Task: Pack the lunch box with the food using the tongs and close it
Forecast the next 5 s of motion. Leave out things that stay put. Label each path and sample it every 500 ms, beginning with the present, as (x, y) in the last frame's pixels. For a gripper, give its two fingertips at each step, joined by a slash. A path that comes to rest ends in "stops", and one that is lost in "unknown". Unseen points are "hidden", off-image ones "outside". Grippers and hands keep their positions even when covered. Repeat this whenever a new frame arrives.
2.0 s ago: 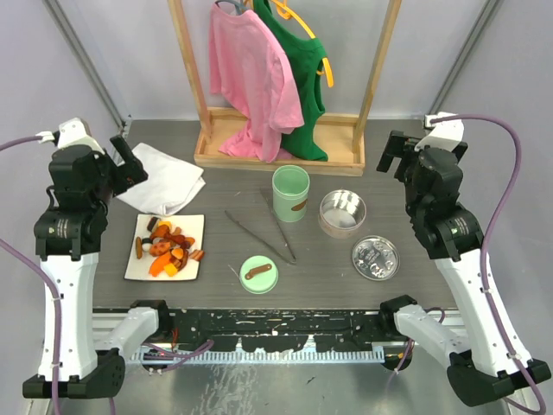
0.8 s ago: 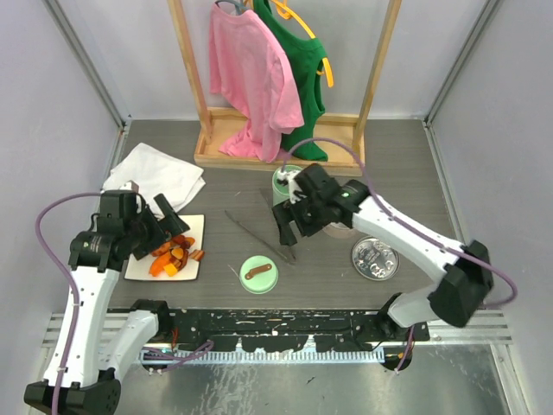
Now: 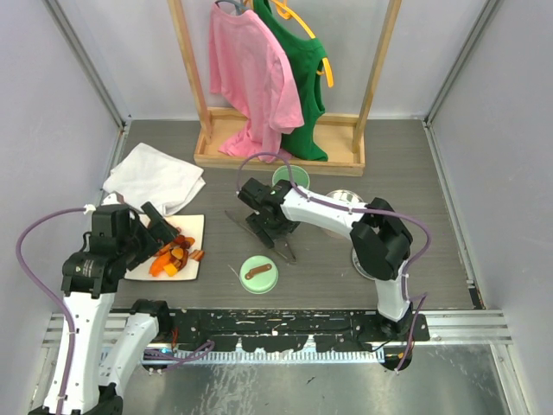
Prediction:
metal tongs: (266, 229) (266, 229) (261, 229) (252, 229) stops
green lid with brown strap: (258, 274) (258, 274) (258, 274) (257, 276) (256, 277) (257, 277) (281, 287) stops
white folded cloth: (156, 179) (156, 179) (156, 179) (156, 179) (156, 179) (156, 179) (156, 179) (156, 178) (156, 174) (157, 169) (157, 165)
robot's left gripper: (150, 251)/(177, 230) (147, 254)/(174, 233) (146, 255)/(174, 235) (155, 253)/(182, 232) (163, 249)/(188, 228) (153, 253)/(178, 230) (166, 251)/(193, 231) (146, 262)/(171, 237) (146, 259)/(168, 232) (142, 200)/(164, 178) (151, 192)/(171, 173)
robot's right gripper: (272, 245)/(289, 231) (266, 250)/(285, 234) (263, 252)/(281, 235) (244, 248)/(263, 233) (233, 251)/(253, 238) (233, 279)/(251, 266) (274, 288)/(293, 272) (280, 255)/(308, 239) (301, 233)/(333, 223) (310, 227)/(343, 218) (307, 225)/(341, 216)

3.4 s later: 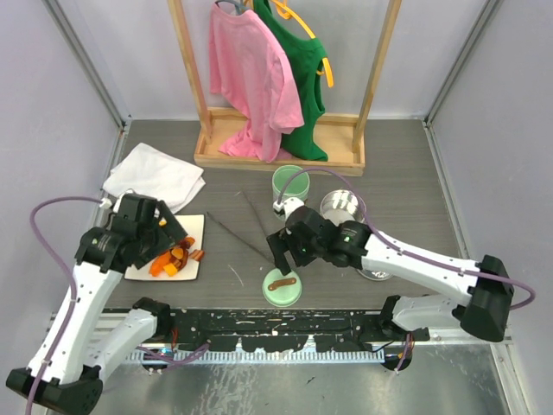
white folded cloth: (156, 179) (156, 175) (156, 171) (157, 166) (157, 162) (158, 158) (158, 154) stops
robot's left gripper: (155, 254)/(183, 233) (148, 276)/(168, 248) (134, 200)/(156, 175) (150, 193)/(170, 174) (153, 177)/(172, 159) (157, 154)/(174, 137) (157, 154)/(175, 135) (164, 205)/(180, 181) (148, 274)/(155, 241) (165, 286)/(169, 254) (166, 288)/(171, 257)
robot's right gripper: (277, 264)/(302, 248) (295, 238)/(326, 226) (309, 228)/(342, 218) (308, 226)/(341, 217) (303, 221)/(336, 211) (300, 212)/(333, 202) (297, 211)/(329, 200) (307, 222)/(339, 210) (309, 227)/(340, 215) stops

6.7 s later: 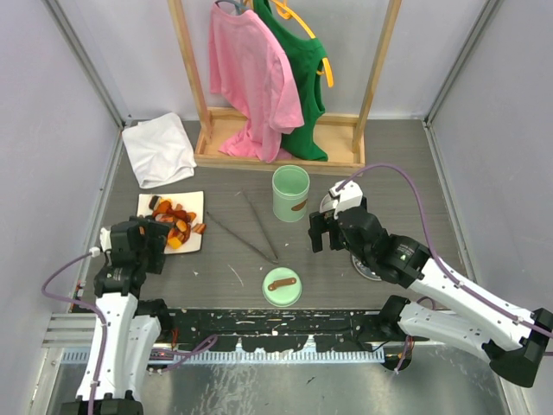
metal tongs: (248, 228) (248, 228) (248, 228) (248, 228) (245, 230) (234, 243) (231, 248) stops
robot's left gripper: (165, 254)/(170, 225) (201, 238)/(227, 217) (244, 248)/(270, 231) (251, 252)/(276, 236) (241, 255)/(263, 241) (227, 265)/(247, 259) (214, 262)/(245, 261) (216, 262)/(247, 262) (219, 263)/(248, 260) stops
robot's right gripper: (310, 231)/(341, 220) (323, 216)/(358, 211) (335, 213)/(370, 211) (341, 214)/(376, 211) (339, 215)/(375, 212) (339, 215)/(374, 212) stops

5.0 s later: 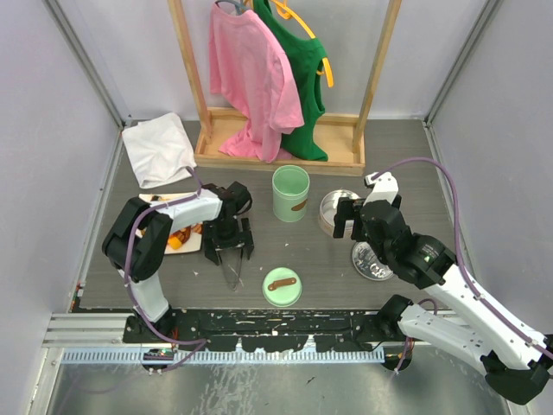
metal tongs: (231, 249) (229, 246) (224, 239) (219, 239) (227, 248) (234, 254) stops
robot's left gripper: (218, 263)/(247, 257) (225, 258)/(242, 256) (220, 248)/(232, 248) (208, 244)/(223, 244) (222, 259)/(235, 260) (223, 263)/(241, 265) (221, 266)/(246, 269) (222, 271)/(248, 273) (221, 271)/(247, 273) (220, 270)/(247, 272) (222, 267)/(245, 268)
robot's right gripper: (336, 217)/(371, 215) (336, 217)/(371, 215) (336, 217)/(370, 215) (328, 217)/(361, 218) (323, 220)/(355, 220) stops

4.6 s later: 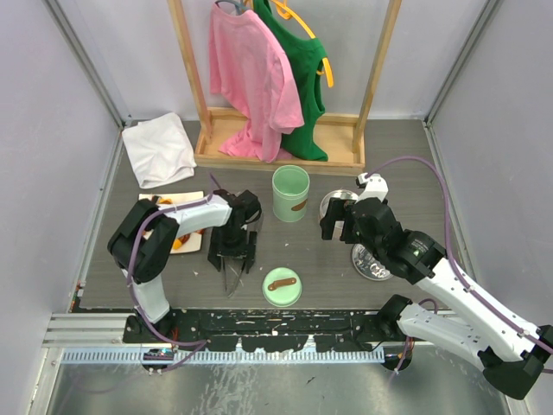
metal tongs: (238, 254) (236, 254) (232, 232) (218, 231) (207, 225) (198, 216) (190, 211) (185, 215) (180, 219) (172, 224) (161, 222)
green cylindrical lunch box: (290, 194) (290, 194) (290, 194) (290, 194) (290, 194) (290, 194) (287, 195) (277, 197) (267, 200) (263, 201) (263, 201)
robot's left gripper: (220, 269)/(246, 270) (224, 267)/(243, 268) (216, 243)/(237, 243) (201, 242)/(221, 242) (194, 244)/(214, 244) (185, 238)/(206, 237) (175, 220)/(196, 217) (169, 222)/(190, 218) (164, 230)/(185, 226) (158, 237)/(178, 233) (149, 237)/(169, 232)
robot's right gripper: (322, 221)/(354, 222) (322, 221)/(354, 222) (322, 221)/(355, 221) (323, 222)/(354, 223) (325, 231)/(356, 233) (313, 206)/(344, 209) (306, 172)/(332, 177) (291, 173)/(312, 177) (269, 186)/(288, 189) (269, 192)/(290, 193) (286, 200)/(310, 201)

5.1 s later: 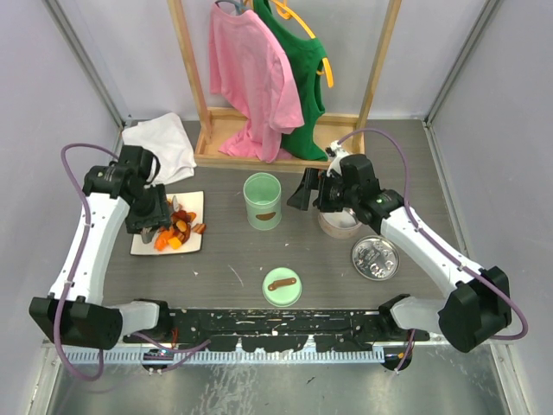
metal tongs: (159, 220) (157, 215) (155, 212) (154, 213) (153, 213) (150, 214) (151, 208) (186, 200) (208, 197) (229, 194) (237, 194)
reddish-brown food piece: hidden hidden hidden hidden (162, 207) (160, 208) (164, 202) (206, 186) (229, 185) (252, 185) (259, 188)
robot's left gripper: (148, 233)/(167, 228) (149, 224)/(165, 220) (151, 220)/(165, 217) (150, 220)/(162, 217) (151, 219)/(160, 217) (148, 222)/(157, 220) (150, 217)/(159, 215) (188, 209)/(196, 208) (219, 207)/(227, 207) (236, 204)/(244, 203) (235, 209)/(243, 209)
robot's right gripper: (288, 202)/(312, 204) (289, 206)/(314, 207) (290, 206)/(314, 208) (290, 207)/(314, 208) (290, 208)/(315, 209) (290, 208)/(315, 209) (291, 208)/(315, 209) (294, 203)/(319, 205) (302, 200)/(328, 203) (305, 201)/(332, 204) (307, 200)/(334, 203)

